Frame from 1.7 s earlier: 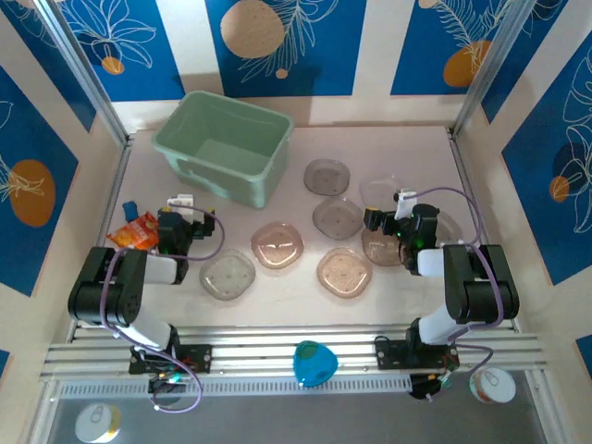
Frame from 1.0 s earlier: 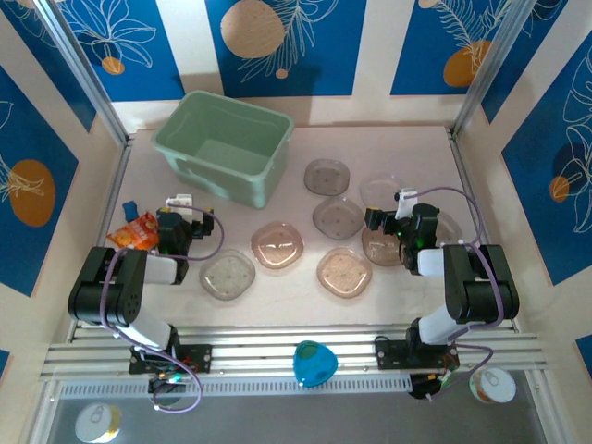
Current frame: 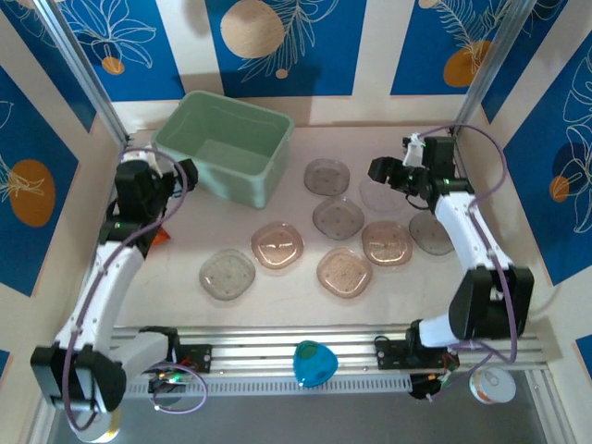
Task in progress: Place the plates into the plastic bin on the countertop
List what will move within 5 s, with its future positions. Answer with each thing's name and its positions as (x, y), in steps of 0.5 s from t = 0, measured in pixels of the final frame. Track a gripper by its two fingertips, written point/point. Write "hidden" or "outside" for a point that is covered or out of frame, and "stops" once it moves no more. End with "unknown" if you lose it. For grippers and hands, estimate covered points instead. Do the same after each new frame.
grey translucent plate: (327, 177) (327, 177) (327, 177) (327, 177) (327, 177) (327, 177) (327, 177) (327, 176) (327, 175) (332, 168) (349, 163)
robot's left gripper: (157, 173)/(187, 164) (177, 183)/(203, 171) (177, 174)/(205, 161) (176, 170)/(205, 156) (176, 172)/(205, 158) (176, 173)/(205, 158) (176, 174)/(206, 159) (177, 175)/(206, 160) (178, 179)/(207, 163) (179, 185)/(207, 168) (189, 182)/(214, 164)
robot's right gripper: (371, 169)/(387, 175) (347, 179)/(358, 185) (347, 180)/(357, 185) (343, 182)/(353, 187) (344, 184)/(352, 188) (344, 182)/(352, 185) (343, 176)/(351, 179) (344, 183)/(351, 186) (346, 182)/(348, 183) (350, 173)/(351, 173) (374, 171)/(375, 171)

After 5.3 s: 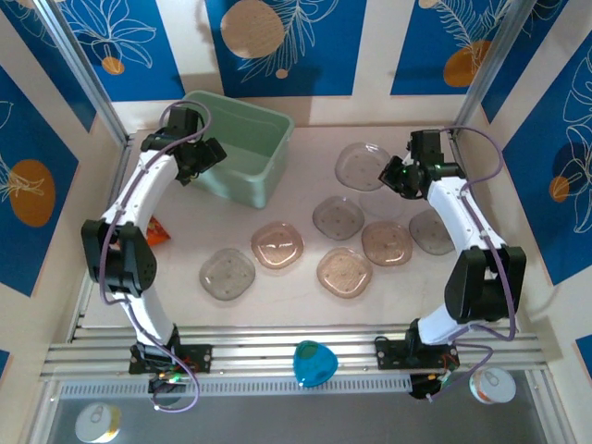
green plastic bin: (225, 148) (242, 147) (259, 146) (277, 147) (295, 157) (302, 162) stops
grey translucent plate: (363, 166) (365, 169) (367, 171) (373, 171) (391, 162) (391, 156) (385, 146) (366, 140) (339, 127) (313, 121) (301, 128)
grey translucent plate: (338, 218) (338, 218) (338, 218) (339, 221) (346, 232) (350, 240) stops
pink translucent plate: (344, 273) (344, 273) (344, 273) (344, 274) (345, 282) (346, 291) stops
pink translucent plate: (387, 243) (387, 243) (387, 243) (388, 245) (395, 253) (400, 260) stops
robot's left gripper: (195, 174)/(219, 158) (217, 165)/(232, 156) (228, 163)/(238, 158) (238, 157)/(246, 154) (253, 156)/(259, 155) (261, 157)/(265, 156) (262, 165)/(269, 163) (262, 164)/(271, 161) (252, 161)/(270, 154) (219, 168)/(241, 158) (208, 173)/(230, 163)
robot's right gripper: (386, 178)/(386, 178) (387, 188)/(387, 188) (388, 188)/(389, 189) (392, 186)/(393, 187) (410, 184)/(411, 185) (409, 181)/(409, 182) (401, 170)/(401, 171) (379, 162)/(380, 163) (352, 147)/(352, 148) (327, 129)/(328, 129) (311, 150)/(312, 150)

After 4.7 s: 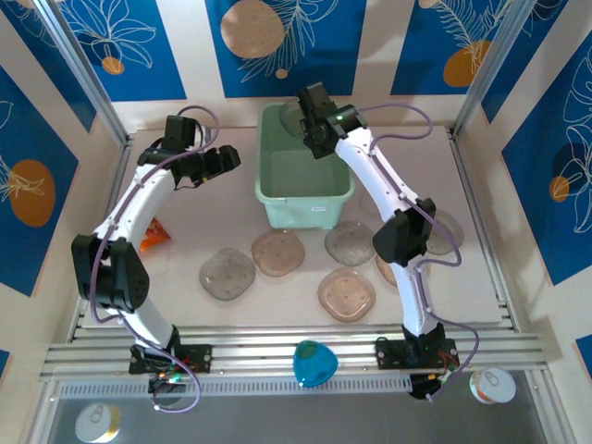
grey translucent plate: (303, 118) (299, 135) (296, 149) (296, 162) stops
robot's left gripper: (214, 172)/(236, 162) (209, 176)/(231, 167) (226, 192)/(245, 184) (240, 198)/(259, 191) (242, 198)/(261, 191) (239, 199)/(258, 193) (221, 192)/(242, 186) (193, 208)/(216, 200) (180, 239)/(204, 230) (179, 271)/(200, 259) (192, 287)/(208, 274)
robot's right gripper: (317, 137)/(317, 138) (310, 154)/(311, 154) (303, 165)/(303, 166) (302, 169)/(302, 170) (301, 169)/(302, 177) (298, 153)/(303, 182) (303, 126)/(312, 158) (317, 127)/(340, 154) (342, 148)/(371, 166) (349, 174)/(373, 187) (352, 177)/(373, 190)

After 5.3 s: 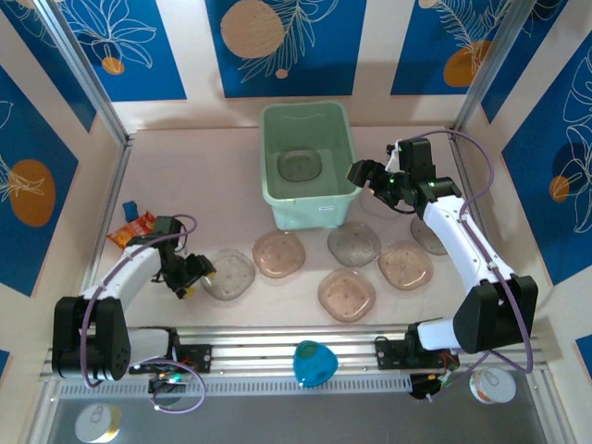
grey translucent plate: (227, 275) (228, 275) (229, 275) (230, 271) (221, 244) (212, 197) (225, 172) (251, 176) (260, 177) (270, 158) (292, 124)
robot's left gripper: (194, 290)/(211, 276) (202, 290)/(216, 279) (203, 289)/(211, 284) (208, 280)/(208, 280) (197, 255)/(198, 255) (181, 204)/(181, 204) (197, 175)/(198, 175) (227, 178)/(228, 178) (233, 178)/(233, 178) (218, 169)/(248, 167) (212, 145)/(244, 140)
robot's right gripper: (352, 175)/(372, 188) (352, 181)/(371, 192) (356, 179)/(373, 190) (358, 179)/(374, 189) (358, 177)/(375, 187) (317, 152)/(335, 152) (275, 167)/(290, 162) (276, 167)/(289, 162) (285, 164)/(289, 162) (293, 160)/(293, 160) (318, 133)/(319, 133)

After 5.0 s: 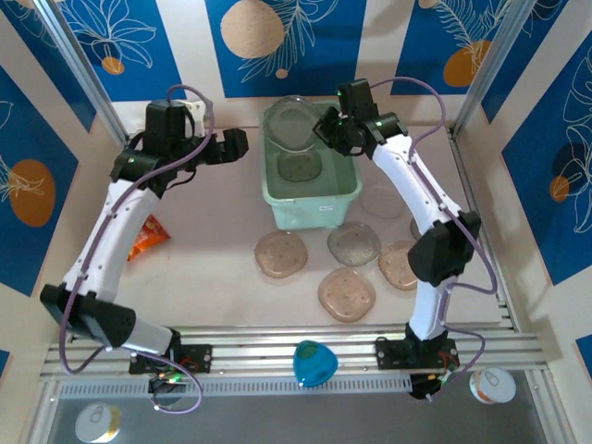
grey translucent plate: (292, 124) (302, 128) (306, 141) (302, 151) (299, 157) (298, 162) stops
robot's left gripper: (212, 145)/(243, 140) (228, 161)/(255, 156) (247, 175)/(265, 170) (259, 182)/(269, 179) (263, 182)/(270, 181) (265, 183)/(271, 181) (265, 183)/(271, 181) (264, 182)/(270, 181) (258, 177)/(270, 175) (234, 203)/(248, 201) (227, 252)/(241, 248)
robot's right gripper: (318, 133)/(319, 133) (322, 142)/(323, 143) (319, 157)/(320, 158) (312, 163)/(312, 163) (309, 167)/(309, 168) (310, 171)/(310, 171) (309, 161)/(311, 181) (300, 136)/(309, 166) (323, 126)/(336, 160) (382, 158)/(403, 189) (378, 200)/(408, 221)

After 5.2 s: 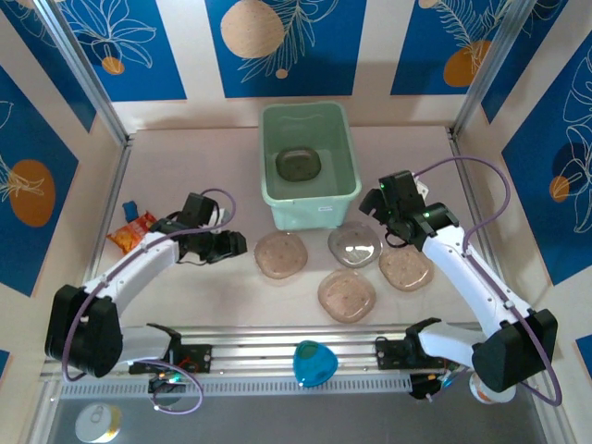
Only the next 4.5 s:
pink translucent plate: (280, 254) (280, 254) (280, 254) (281, 254) (283, 255) (276, 257) (259, 255) (235, 228) (235, 179) (264, 155)
robot's left gripper: (231, 255)/(245, 250) (244, 264)/(259, 260) (249, 267)/(263, 262) (256, 262)/(266, 259) (260, 264)/(263, 263) (258, 263)/(258, 263) (235, 257)/(235, 257) (210, 234)/(210, 234) (204, 189)/(204, 189) (239, 168)/(239, 167)
robot's right gripper: (372, 204)/(403, 223) (366, 210)/(394, 226) (368, 215)/(396, 231) (371, 217)/(398, 233) (375, 218)/(400, 235) (377, 219)/(402, 235) (384, 217)/(406, 233) (376, 199)/(399, 218) (348, 157)/(370, 175) (307, 164)/(322, 177)

